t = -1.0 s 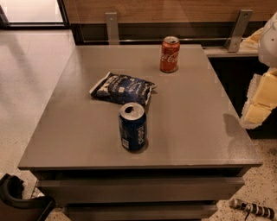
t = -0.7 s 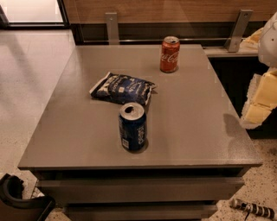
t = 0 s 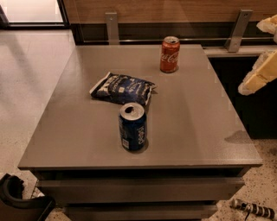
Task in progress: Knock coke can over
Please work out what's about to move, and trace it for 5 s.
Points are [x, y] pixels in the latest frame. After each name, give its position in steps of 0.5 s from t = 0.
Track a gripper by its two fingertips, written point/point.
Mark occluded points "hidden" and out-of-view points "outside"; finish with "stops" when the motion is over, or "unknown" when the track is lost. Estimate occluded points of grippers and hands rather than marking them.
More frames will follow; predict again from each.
robot gripper: [242, 90]/[259, 25] [231, 67]/[258, 15] [220, 57]/[249, 12] [212, 53]/[240, 13] [204, 55]/[230, 19] [196, 56]/[220, 25] [188, 60]/[209, 32] [179, 66]/[198, 40] [171, 70]/[188, 47] [166, 69]/[182, 47] [163, 65]/[176, 47]

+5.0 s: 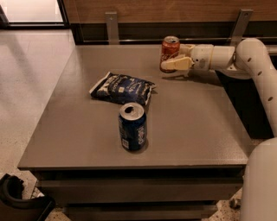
red coke can: [170, 54] [169, 54] [168, 55] [168, 53] [170, 47] [170, 49] [169, 50] [170, 53] [171, 57] [166, 63] [166, 63]
robot gripper: [163, 65]/[176, 47] [162, 61]/[169, 50] [161, 60]/[167, 50] [161, 58]/[167, 49] [164, 54]/[168, 44] [164, 56]/[168, 46] [165, 58]/[168, 48] [165, 61]/[168, 51] [167, 66]/[170, 55] [164, 72]/[167, 61] [163, 73]/[166, 61]

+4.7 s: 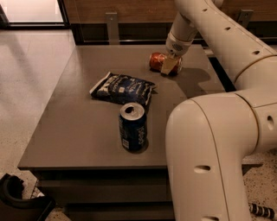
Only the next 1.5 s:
robot gripper: [164, 73]/[167, 62] [163, 73]/[166, 61] [163, 77]/[167, 58] [162, 82]/[168, 55]

